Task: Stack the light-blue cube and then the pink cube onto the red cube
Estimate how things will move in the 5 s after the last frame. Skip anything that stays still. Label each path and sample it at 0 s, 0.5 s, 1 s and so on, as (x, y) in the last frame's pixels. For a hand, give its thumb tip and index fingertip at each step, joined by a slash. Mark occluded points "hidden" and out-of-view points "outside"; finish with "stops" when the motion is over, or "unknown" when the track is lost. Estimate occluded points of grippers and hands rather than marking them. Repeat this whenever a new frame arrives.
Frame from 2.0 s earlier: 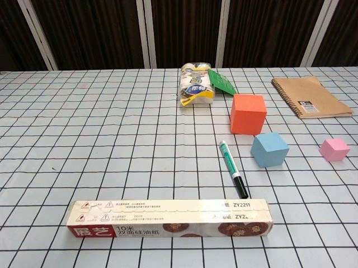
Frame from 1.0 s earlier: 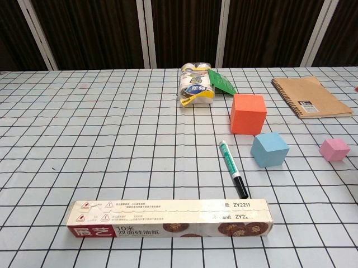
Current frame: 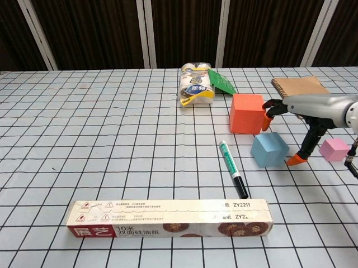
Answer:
light-blue cube: (270, 150) (272, 152) (275, 148) (283, 121) (265, 91) (242, 80) (242, 85) (245, 87) (244, 88) stops
robot hand with orange fingertips: (288, 163)/(264, 130) (281, 160)/(266, 136) (281, 152)/(269, 132) (290, 123)/(278, 104) (268, 92)/(261, 75) (242, 80)/(240, 65) (241, 85)/(240, 70) (244, 86)/(243, 72) (243, 88)/(241, 73) stops

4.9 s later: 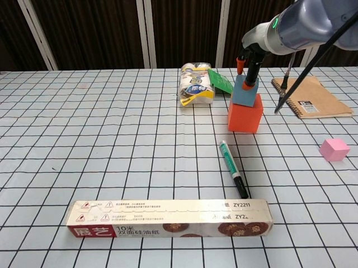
pink cube: (335, 150) (335, 150) (335, 150) (335, 150) (335, 150) (335, 150) (335, 150) (335, 150) (336, 145) (340, 112) (297, 68)
robot hand with orange fingertips: (244, 88)/(240, 74) (246, 92)/(239, 73) (255, 87)/(242, 55) (332, 106)/(312, 74) (337, 142)/(320, 121) (338, 149)/(323, 131) (337, 154)/(324, 138) (335, 154)/(325, 141) (337, 149)/(329, 136) (340, 115)/(334, 103) (295, 70)/(293, 58)

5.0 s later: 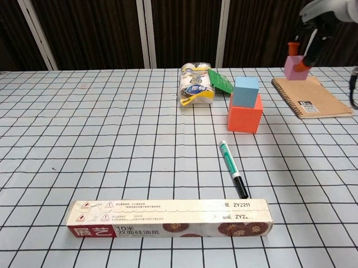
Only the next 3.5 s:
pink cube: (297, 68) (244, 63) (250, 67) (250, 72) stops
robot hand with orange fingertips: (295, 70)/(293, 58) (241, 64)/(241, 53) (247, 68)/(247, 57) (247, 73)/(246, 62) (248, 76)/(247, 65) (248, 76)/(247, 66) (252, 82)/(243, 60) (285, 88)/(265, 55)

